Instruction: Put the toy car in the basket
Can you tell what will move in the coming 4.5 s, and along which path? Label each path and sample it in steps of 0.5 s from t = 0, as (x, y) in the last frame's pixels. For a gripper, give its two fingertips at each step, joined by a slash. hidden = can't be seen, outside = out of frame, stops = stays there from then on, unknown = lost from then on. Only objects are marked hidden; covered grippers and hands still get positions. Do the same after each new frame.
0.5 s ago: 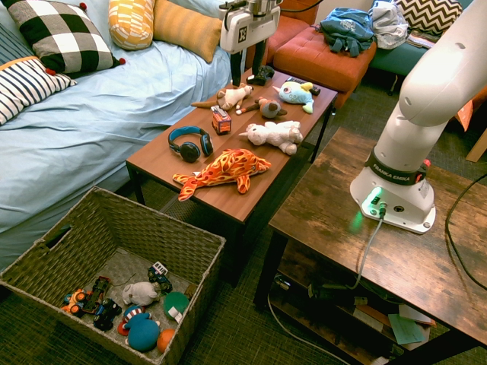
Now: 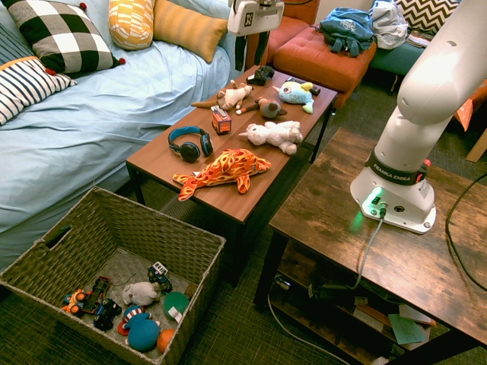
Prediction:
orange toy fire truck: (221, 120) (221, 120) (222, 120) (222, 120) (220, 121) (217, 120) (205, 112) (189, 134) (161, 185) (161, 262)
robot gripper: (239, 71)/(257, 64) (226, 90)/(246, 82) (213, 108)/(234, 100) (205, 120)/(224, 112) (207, 118)/(218, 112) (208, 108)/(216, 103) (196, 87)/(205, 84) (174, 109)/(183, 102) (140, 168)/(150, 159) (114, 180)/(129, 165)

